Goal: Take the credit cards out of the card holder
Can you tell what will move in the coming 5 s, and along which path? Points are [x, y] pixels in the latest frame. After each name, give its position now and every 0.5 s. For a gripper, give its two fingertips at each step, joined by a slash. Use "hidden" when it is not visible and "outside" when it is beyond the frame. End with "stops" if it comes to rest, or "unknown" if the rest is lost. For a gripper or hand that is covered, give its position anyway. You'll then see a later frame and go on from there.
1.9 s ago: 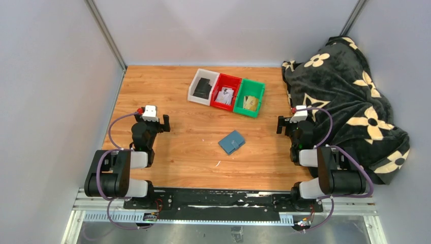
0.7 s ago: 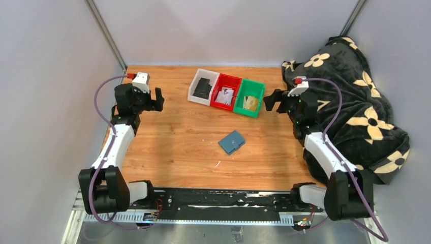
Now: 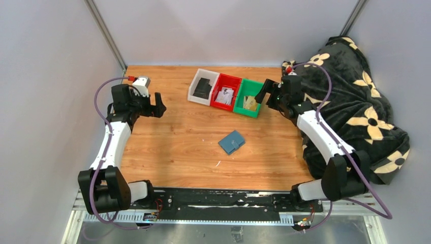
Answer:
blue card holder: [232, 142] [232, 142] [232, 142] [232, 142] [232, 142] [232, 142] [223, 146] [214, 156] [213, 156] [213, 156] [209, 155]
white bin: [203, 87] [203, 87] [203, 87] [197, 101] [196, 105] stops
red bin: [226, 92] [226, 92] [226, 92] [221, 102] [221, 106] stops
green bin: [249, 98] [249, 98] [249, 98] [246, 103] [247, 107] stops
robot's left gripper: [148, 104]/[166, 107] [148, 104]/[166, 108] [149, 107]/[166, 111] [151, 108]/[168, 112] [153, 110]/[169, 115] [154, 116]/[169, 122] [152, 116]/[168, 123] [151, 116]/[168, 123] [151, 114]/[167, 121] [151, 114]/[167, 121] [157, 121]/[172, 127]
robot's right gripper: [257, 97]/[273, 103] [257, 100]/[272, 106] [257, 97]/[266, 98] [257, 104]/[258, 104] [252, 108]/[268, 108] [219, 139]/[235, 133] [210, 154]/[222, 145] [208, 156]/[218, 148] [210, 159]/[218, 154] [211, 158]/[211, 157] [206, 153]/[206, 153]

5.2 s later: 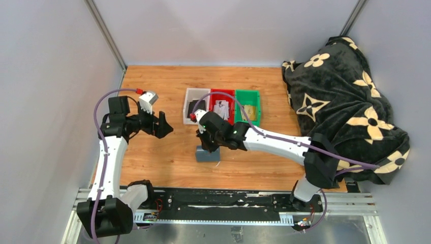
blue card holder: [207, 154] [201, 145] [194, 137] [191, 138] [189, 138] [186, 131] [186, 133] [187, 137] [189, 129] [179, 123] [175, 120]
robot's left gripper: [159, 121]/[173, 128] [172, 127]/[182, 141] [178, 128]/[185, 145] [179, 126]/[186, 141] [183, 136]/[184, 138] [178, 129]/[178, 129] [180, 134]/[180, 134] [179, 125]/[183, 149] [170, 104]/[179, 108] [171, 110]/[177, 104] [172, 111]/[178, 105]
robot's right gripper: [204, 147]/[204, 146] [196, 133]/[196, 133] [190, 119]/[190, 119] [186, 122]/[187, 122] [181, 123]/[181, 123] [198, 128]/[206, 118] [202, 144]/[201, 129] [189, 138]/[189, 138] [196, 127]/[196, 127] [181, 123]/[181, 123] [173, 119]/[173, 119]

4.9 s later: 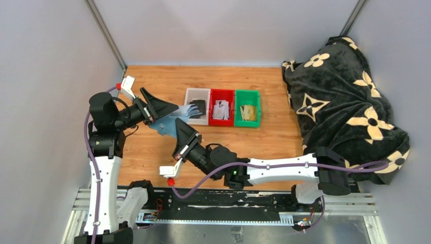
blue card holder: [174, 121] [178, 117] [182, 105] [181, 104] [170, 103] [171, 114] [182, 144] [183, 146] [183, 143] [191, 140] [192, 136]
robot's left gripper: [172, 112]/[178, 106] [156, 95]/[168, 93] [155, 110]/[168, 106] [161, 98]/[166, 91] [161, 95]/[161, 95] [166, 109]/[166, 109] [176, 137]/[176, 137] [175, 140]/[175, 141] [174, 135]/[176, 146] [168, 123]/[175, 152] [174, 120]/[181, 143]
robot's right gripper: [174, 120]/[174, 120] [180, 116]/[180, 116] [183, 102]/[183, 102] [179, 104]/[179, 104] [174, 111]/[175, 107] [191, 130]/[196, 107] [194, 148]/[190, 129] [183, 148]/[181, 137] [177, 140]/[177, 140] [197, 128]/[197, 128] [201, 130]/[201, 130]

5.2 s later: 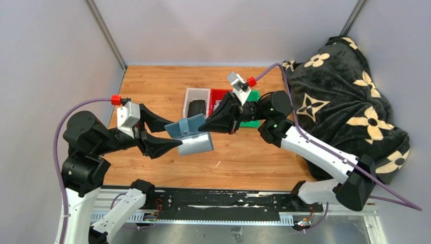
blue card holder: [191, 134] [189, 131] [193, 124] [192, 120] [192, 121] [195, 125] [197, 125] [194, 124] [190, 122] [190, 119] [189, 115]
robot's left gripper: [179, 124]/[183, 140] [181, 126]/[181, 126] [183, 113]/[184, 113] [183, 112]/[183, 113] [184, 116]/[184, 116] [186, 119]/[186, 119] [174, 109]/[181, 133] [178, 112]/[185, 132] [183, 116]/[183, 116] [181, 108]/[181, 108] [181, 107]/[181, 107]
robot's right gripper: [198, 127]/[198, 127] [199, 129]/[196, 124] [208, 143]/[206, 137] [202, 132]/[202, 129] [198, 124]/[197, 119] [195, 125]/[195, 124] [199, 121]/[199, 121] [194, 123]/[194, 123] [195, 130]/[193, 124] [205, 142]/[204, 137] [200, 132]/[200, 129]

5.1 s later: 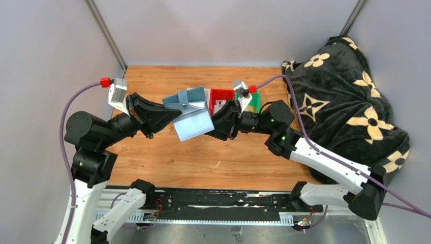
blue card holder: [189, 114] [190, 116] [191, 118] [193, 119] [190, 124] [188, 126] [188, 122] [187, 119] [184, 118] stops
robot's left gripper: [181, 108]/[181, 108] [182, 111]/[182, 111] [183, 113]/[184, 116] [174, 113]/[180, 138] [178, 113]/[184, 127] [180, 114]/[180, 115] [181, 109]/[181, 110] [180, 109]/[180, 109] [179, 110]/[179, 110] [179, 111]/[179, 112] [179, 112]/[179, 114]
robot's right gripper: [199, 130]/[198, 125] [195, 118]/[195, 112] [192, 114]/[192, 112] [196, 115]/[196, 114] [190, 125]/[190, 125] [193, 135]/[192, 130] [203, 143]/[202, 139] [200, 137]/[200, 134] [197, 131]/[197, 126] [195, 133]/[193, 127] [191, 125]/[191, 125]

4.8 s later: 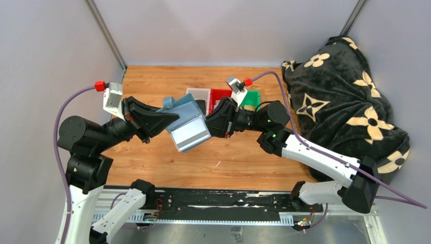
blue card holder: [185, 123] [181, 113] [176, 122] [179, 123] [179, 137] [187, 142] [190, 151] [191, 152] [193, 149] [194, 142] [194, 130]
robot's left gripper: [178, 112]/[179, 112] [173, 110]/[183, 131] [165, 111]/[181, 134] [158, 108]/[171, 122] [162, 110]/[176, 131] [172, 122]/[180, 143] [184, 140]/[185, 152] [186, 148]/[185, 153] [185, 146]/[185, 149] [191, 144]/[191, 145] [186, 120]/[187, 121]
robot's right gripper: [193, 128]/[193, 127] [187, 115]/[188, 115] [181, 118]/[182, 118] [184, 119]/[185, 119] [185, 135]/[186, 134] [193, 147]/[193, 146] [197, 154]/[197, 153] [198, 154]/[197, 153] [199, 151]/[198, 150] [199, 148]/[198, 142] [212, 122]/[216, 106]

